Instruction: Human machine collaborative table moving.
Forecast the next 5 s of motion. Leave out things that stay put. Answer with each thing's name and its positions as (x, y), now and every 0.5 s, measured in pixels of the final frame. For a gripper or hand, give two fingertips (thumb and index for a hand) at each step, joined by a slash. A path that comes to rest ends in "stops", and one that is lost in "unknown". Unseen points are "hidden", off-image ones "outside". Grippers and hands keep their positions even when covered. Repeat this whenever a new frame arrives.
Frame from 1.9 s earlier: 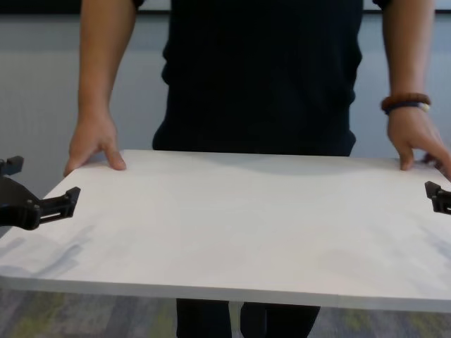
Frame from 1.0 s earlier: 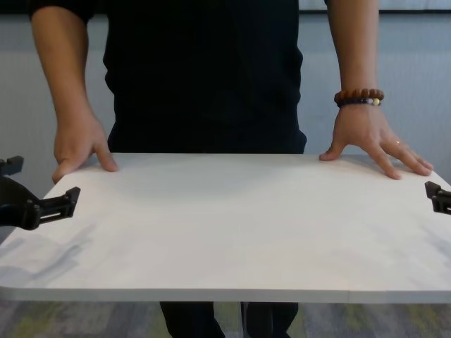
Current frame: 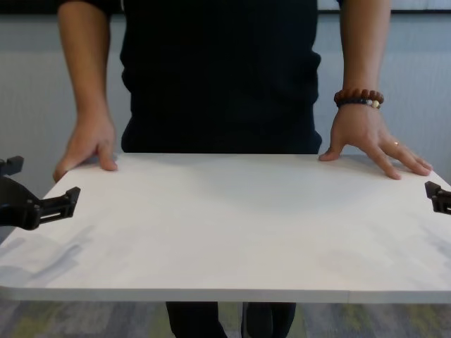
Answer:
left gripper: (77, 189)/(20, 160) (77, 189)/(20, 160) (77, 189)/(20, 160) (77, 189)/(20, 160) (77, 189)/(20, 160) (77, 189)/(20, 160) (77, 189)/(20, 160) (77, 189)/(20, 160) (77, 189)/(20, 160) (75, 188)/(23, 161) (68, 183)/(31, 164)
right gripper: (428, 184)/(450, 158) (428, 184)/(450, 158) (428, 184)/(450, 158) (428, 184)/(450, 158) (428, 184)/(450, 158) (428, 184)/(450, 158) (428, 184)/(450, 158) (428, 184)/(450, 158) (428, 184)/(450, 158) (431, 181)/(450, 159) (439, 176)/(450, 161)
hand on the left: (113, 168)/(56, 179) (115, 167)/(64, 174) (116, 166)/(67, 173) (116, 166)/(68, 173) (115, 167)/(67, 173) (114, 167)/(65, 174) (113, 167)/(64, 175) (113, 167)/(64, 175) (113, 167)/(63, 175) (112, 166)/(61, 177) (110, 167)/(59, 178)
hand on the right: (321, 158)/(398, 177) (325, 159)/(397, 177) (327, 160)/(396, 177) (327, 160)/(396, 177) (326, 159)/(395, 176) (324, 159)/(392, 175) (324, 158)/(391, 175) stops

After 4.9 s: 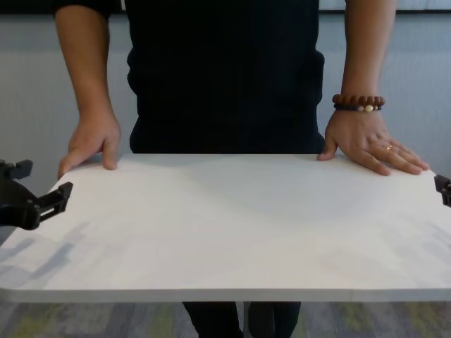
left gripper: (70, 184)/(30, 163) (59, 179)/(38, 168) (56, 178)/(40, 170) (58, 179)/(39, 169) (70, 184)/(30, 163) (57, 196)/(9, 176) (38, 217)/(0, 203) (18, 239)/(0, 232) outside outside outside
right gripper: (437, 177)/(450, 161) (447, 172)/(450, 164) (450, 171)/(450, 165) (450, 171)/(450, 165) (440, 175)/(450, 161) (435, 189)/(450, 170) (439, 213)/(450, 196) (447, 236)/(450, 225) outside outside outside

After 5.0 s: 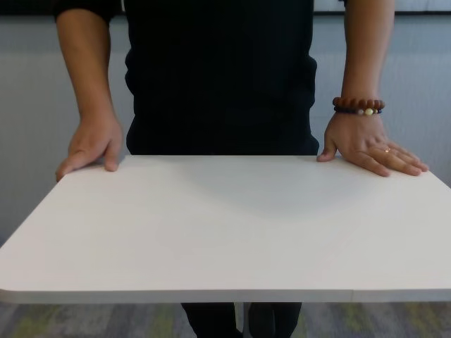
left gripper: outside outside outside (74, 255)/(97, 326) (76, 248)/(98, 316) (76, 242)/(99, 308) (77, 238)/(99, 304) (78, 234)/(101, 300) stops
hand on the left: (111, 169)/(58, 180) (111, 169)/(58, 180) (111, 169)/(57, 180) (111, 169)/(57, 180) (111, 169)/(57, 180) (111, 169)/(56, 180) (111, 168)/(57, 180) (112, 168)/(59, 180) (112, 167)/(61, 178) (112, 167)/(62, 175) (104, 166)/(71, 172)
hand on the right: (319, 159)/(388, 175) (319, 159)/(388, 174) (319, 159)/(388, 174) (319, 158)/(388, 174) (319, 158)/(388, 174) (319, 158)/(388, 175) (320, 158)/(389, 175) (321, 158)/(389, 175) (321, 158)/(390, 175) (357, 158)/(411, 174) (393, 162)/(429, 174)

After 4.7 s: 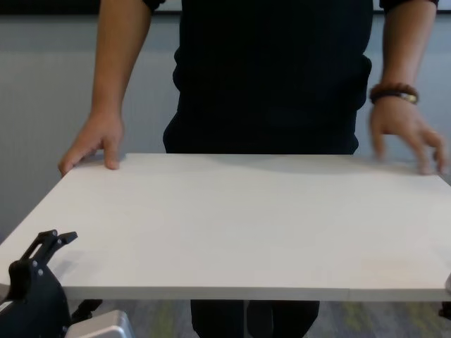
white pedestal table: (236, 227) (236, 227) (236, 227) (237, 227) (237, 226) (238, 223) (239, 219) (240, 212) (244, 199) (246, 188) (248, 181)
left gripper: (76, 235)/(101, 300) (78, 237)/(100, 298) (79, 239)/(98, 297) (82, 246)/(94, 289) (86, 254)/(91, 279) (88, 251)/(91, 272) (89, 244)/(93, 264) (92, 234)/(97, 255) (101, 220)/(105, 240) (108, 206)/(112, 225) (116, 201)/(120, 219)
right gripper: (450, 239)/(441, 310) (450, 241)/(443, 307) (450, 242)/(446, 303) (450, 248)/(448, 292) (450, 254)/(450, 279) (450, 251)/(450, 272) (450, 244)/(450, 265) (450, 235)/(450, 255) (450, 218)/(450, 238) (449, 202)/(448, 221) (443, 190)/(440, 209)
hand on the left: (112, 167)/(62, 174) (98, 165)/(77, 171) (84, 162)/(91, 168) (82, 162)/(95, 168) (82, 162)/(95, 168) (82, 160)/(95, 166) (82, 156)/(95, 163) (83, 150)/(96, 157) (89, 139)/(101, 146) (93, 130)/(103, 137) (97, 125)/(103, 132)
hand on the right: (381, 158)/(425, 173) (402, 165)/(432, 175) (423, 172)/(439, 177) (428, 173)/(441, 176) (428, 171)/(441, 175) (431, 170)/(444, 173) (431, 168)/(444, 170) (432, 162)/(446, 164) (435, 150)/(447, 153) (432, 141)/(442, 143) (428, 134)/(435, 136)

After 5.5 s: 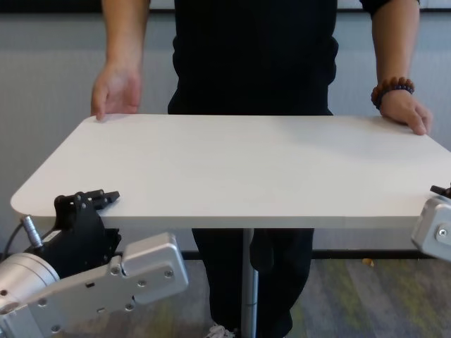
white pedestal table: (249, 177) (253, 177) (258, 176) (263, 173) (266, 168) (268, 166) (271, 168) (273, 171) (274, 176) (275, 179) (276, 182)
left gripper: (118, 194)/(121, 212) (125, 196)/(128, 213) (135, 190)/(137, 207) (144, 183)/(146, 200) (149, 175)/(152, 192) (153, 173)/(156, 190) (158, 176)/(161, 193) (161, 178)/(163, 195) (162, 185)/(165, 202) (163, 191)/(166, 208) (165, 194)/(168, 210)
right gripper: (431, 188)/(428, 206) (424, 189)/(421, 207) (424, 185)/(421, 203) (419, 178)/(416, 196) (413, 174)/(410, 191) (407, 176)/(405, 193) (404, 180)/(401, 197) (399, 184)/(397, 201) (393, 189)/(391, 206) (391, 191)/(389, 208) (391, 192)/(388, 209)
hand on the left: (100, 118)/(103, 128) (106, 121)/(104, 130) (113, 123)/(109, 131) (120, 121)/(114, 130) (126, 118)/(119, 127) (129, 116)/(122, 125) (132, 118)/(125, 127) (135, 120)/(128, 129) (137, 124)/(130, 132) (139, 128)/(132, 136) (140, 130)/(133, 138)
hand on the right: (421, 132)/(428, 134) (419, 135)/(426, 137) (419, 137)/(427, 139) (421, 135)/(429, 136) (424, 132)/(431, 133) (423, 131)/(431, 133) (423, 134)/(430, 135) (422, 139)/(430, 139) (423, 143)/(431, 144) (425, 145)/(433, 146) (427, 146)/(434, 147)

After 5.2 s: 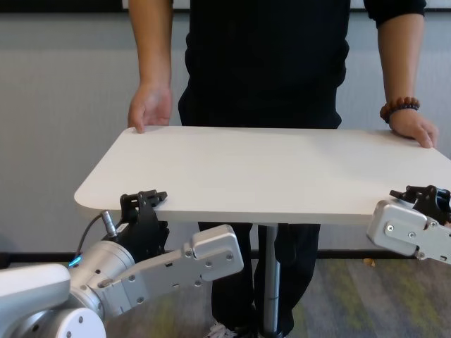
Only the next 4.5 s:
left gripper: (166, 195)/(169, 211) (166, 194)/(169, 212) (166, 192)/(170, 215) (151, 201)/(137, 205) (136, 211)/(104, 195) (121, 220)/(70, 184) (128, 149)/(59, 111) (131, 136)/(58, 97) (135, 138)/(60, 99) (134, 134)/(58, 93)
right gripper: (390, 192)/(388, 210) (391, 191)/(388, 211) (393, 187)/(387, 214) (393, 183)/(373, 217) (394, 179)/(359, 221) (395, 175)/(345, 224) (374, 105)/(316, 150) (362, 81)/(302, 130) (352, 68)/(292, 123) (352, 70)/(292, 124)
hand on the left: (140, 131)/(133, 139) (140, 131)/(133, 139) (140, 131)/(133, 139) (140, 132)/(132, 140) (139, 134)/(131, 141) (138, 135)/(130, 142) (138, 135)/(129, 141) (130, 135)/(120, 141) (121, 137)/(111, 142) (125, 136)/(116, 143)
hand on the right: (428, 146)/(435, 147) (428, 147)/(435, 147) (428, 147)/(435, 148) (427, 148)/(435, 149) (426, 149)/(434, 149) (426, 149)/(433, 150) (425, 149)/(433, 149) (425, 149)/(433, 150) (425, 149)/(433, 150) (428, 149)/(443, 153)

